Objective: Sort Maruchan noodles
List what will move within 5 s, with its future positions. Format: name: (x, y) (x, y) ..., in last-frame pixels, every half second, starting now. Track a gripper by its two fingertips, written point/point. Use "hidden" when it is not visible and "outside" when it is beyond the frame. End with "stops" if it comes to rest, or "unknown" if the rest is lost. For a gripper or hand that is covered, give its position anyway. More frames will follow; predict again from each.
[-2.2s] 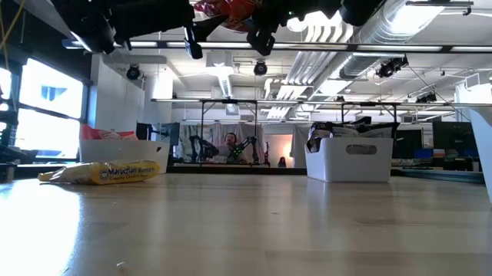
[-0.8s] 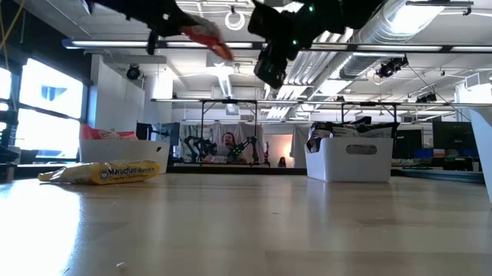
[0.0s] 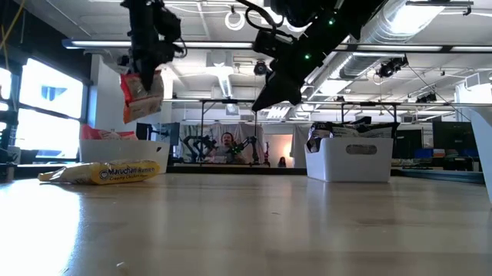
red ramen packet: (142, 95) (142, 120) (131, 139) (132, 141) (132, 144) (127, 139) (122, 135) (123, 140) (128, 144) stops
robot's left gripper: (146, 90)/(146, 89) (145, 114)/(146, 114) (130, 135)/(131, 135) (132, 136)/(133, 136) (133, 136)/(136, 137) (130, 139)/(130, 139) (120, 129)/(120, 129) (124, 142)/(124, 142) (126, 136)/(129, 137) (140, 103)/(143, 103) (121, 86)/(121, 84)

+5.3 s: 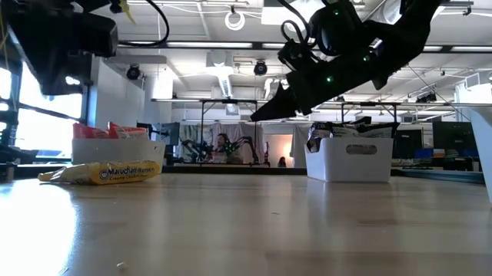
black ramen packet: hidden hidden hidden hidden hidden hidden (199, 101) (195, 97) (209, 79) (253, 40) (296, 2)
robot's left gripper: (48, 88)/(43, 77) outside outside outside (138, 74)/(138, 74) (184, 77)/(184, 77) (191, 73)/(191, 73) (194, 67)/(194, 67) (195, 58)/(195, 58) outside outside
robot's right gripper: (252, 117)/(252, 117) (256, 125)/(256, 125) (256, 126)/(256, 126) (256, 126)/(256, 126) (247, 109)/(247, 109) (256, 77)/(256, 77) (227, 65)/(232, 81) (203, 65)/(209, 90) (189, 76)/(195, 91) (201, 34)/(200, 42) outside

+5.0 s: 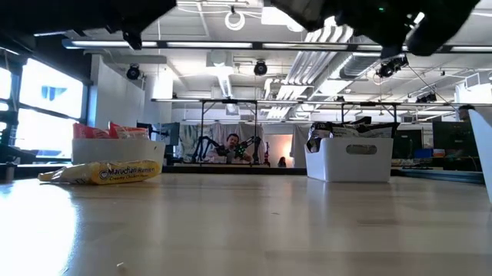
black ramen packet: (296, 2) (311, 0) (312, 1) (305, 2) (289, 20) (264, 73) (257, 112) (258, 111) (254, 109) (251, 79) (307, 61)
robot's left gripper: outside (235, 5)/outside outside (281, 0)/outside (273, 12)/(273, 11) (240, 73)/(240, 73) (234, 88)/(234, 88) (235, 86)/(235, 86) (234, 87)/(234, 87) (214, 69)/(212, 66) (204, 68)/(203, 64)
robot's right gripper: outside outside outside outside outside (293, 56)/(294, 68) (280, 49)/(278, 65) (259, 84)/(252, 103) (259, 108)/(255, 117) (253, 79)/(251, 84) (306, 63)/(304, 64)

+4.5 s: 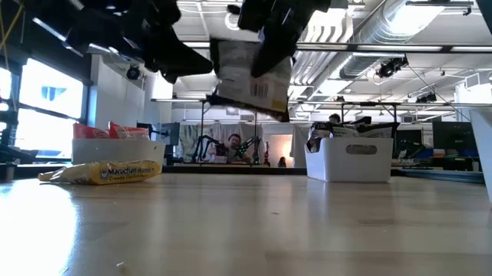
black ramen packet: (251, 79) (307, 61) (331, 117) (333, 130) (333, 139) (333, 146) stops
yellow ramen packet: (102, 172) (102, 172) (102, 172) (102, 172) (102, 172) (102, 172) (102, 172) (102, 172) (115, 173) (130, 174) (146, 175)
robot's left gripper: (214, 69)/(212, 66) (204, 68)/(203, 64) (203, 69)/(203, 66) (203, 70)/(203, 67) (204, 71)/(203, 68) (204, 71)/(203, 68) (204, 71)/(203, 68) (202, 81)/(202, 77) (198, 101)/(198, 99) (110, 149)/(110, 149) (147, 159)/(147, 159)
robot's right gripper: (253, 79)/(251, 84) (306, 63)/(304, 64) (331, 116)/(330, 116) (334, 130)/(333, 131) (336, 141)/(335, 142) (337, 127)/(337, 129) (352, 140)/(352, 140) (345, 141)/(345, 142) (328, 106)/(328, 107) (329, 95)/(329, 96) (327, 81)/(327, 81)

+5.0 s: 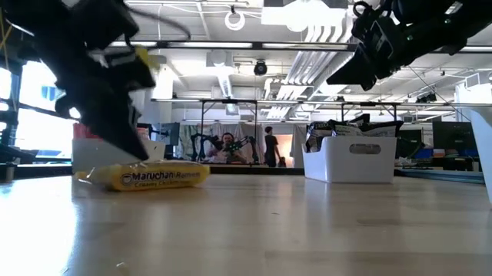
yellow ramen packet: (146, 175) (149, 176) (148, 177) (152, 177) (193, 170) (224, 148) (230, 141) (229, 139) (224, 136) (239, 130) (335, 99)
robot's left gripper: (147, 159)/(147, 159) (84, 173)/(81, 171) (105, 167)/(102, 168) (111, 180)/(104, 182) (145, 177)/(145, 177) (207, 108)/(207, 108) (214, 96)/(214, 96) (213, 94)/(213, 94) (217, 87)/(217, 87) (214, 87)/(213, 86) (193, 56)/(192, 55)
robot's right gripper: (327, 81)/(327, 81) (326, 77)/(326, 77) (327, 79)/(327, 79) (327, 79)/(327, 79) (327, 73)/(327, 73) (301, 67)/(296, 90) (252, 80)/(243, 108) (241, 73)/(231, 97) (245, 97)/(231, 126) (237, 128)/(234, 138) (299, 87)/(297, 94)

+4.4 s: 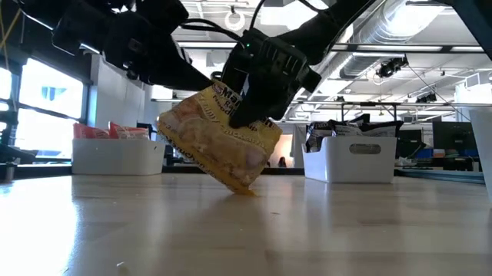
yellow ramen packet: (220, 136) (316, 105) (412, 74) (488, 53) (490, 71) (490, 87) (490, 92) hidden hidden hidden (490, 100)
robot's left gripper: (217, 87)/(217, 87) (198, 52)/(198, 51) (192, 63)/(192, 62) (204, 46)/(204, 46) (206, 46)/(206, 45) (206, 48)/(206, 47) stops
robot's right gripper: (233, 124)/(229, 137) (278, 102)/(276, 109) (462, 14)/(455, 26) outside outside outside outside outside outside outside (486, 34)/(486, 34)

